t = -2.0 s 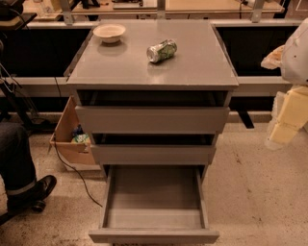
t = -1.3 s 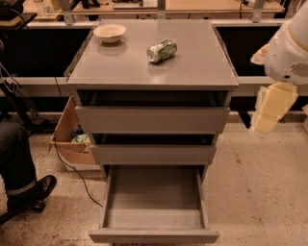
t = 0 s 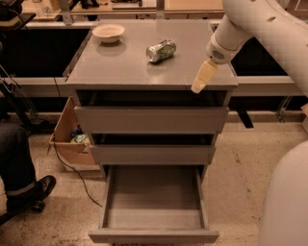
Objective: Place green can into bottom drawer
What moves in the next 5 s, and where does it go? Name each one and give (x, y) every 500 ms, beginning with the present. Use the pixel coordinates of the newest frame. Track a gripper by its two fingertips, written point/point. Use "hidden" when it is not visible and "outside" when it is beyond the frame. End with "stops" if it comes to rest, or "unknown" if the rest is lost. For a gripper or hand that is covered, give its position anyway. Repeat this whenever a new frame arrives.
green can: (162, 51) (162, 51) (162, 51) (162, 51) (162, 51) (162, 51) (161, 52) (162, 51) (167, 53) (173, 56) (180, 59)
robot gripper: (195, 91)/(213, 37) (191, 88)/(210, 37) (178, 76)/(200, 35) (167, 65)/(191, 32) (155, 53)/(181, 30) (144, 54)/(170, 34) (141, 54)/(166, 37) (143, 55)/(162, 42) (149, 56)/(165, 45) (156, 59)/(172, 47) (163, 61)/(178, 49)

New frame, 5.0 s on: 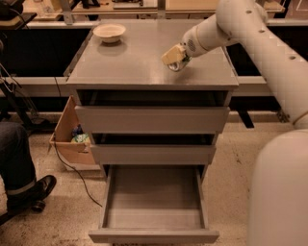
green can: (180, 59) (184, 71) (185, 77) (186, 91) (185, 112) (181, 128) (180, 134) (180, 152) (179, 168) (177, 184) (174, 190)
robot gripper: (163, 61)/(178, 49) (167, 74)/(184, 59) (168, 82)/(185, 64) (169, 97)/(185, 76) (168, 122)/(184, 97) (165, 138)/(182, 112) (165, 144)/(182, 116) (166, 163)/(181, 135) (166, 178)/(179, 153) (165, 194)/(177, 170) (163, 200)/(175, 176)

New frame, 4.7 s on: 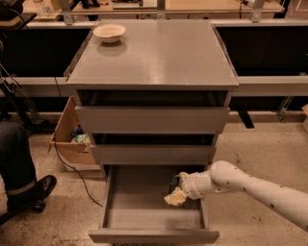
green can: (177, 189) (173, 190) (169, 191) (165, 193) (161, 196) (158, 199) (156, 201) (155, 203) (153, 205) (154, 211) (156, 214)
robot gripper: (165, 199)/(177, 176) (162, 200)/(175, 177) (158, 200)/(173, 177) (155, 202)/(169, 181) (152, 204)/(166, 184) (149, 207)/(163, 188) (147, 209)/(161, 190) (146, 211)/(159, 191) (145, 215)/(157, 193) (146, 219)/(159, 193) (149, 222)/(164, 193)

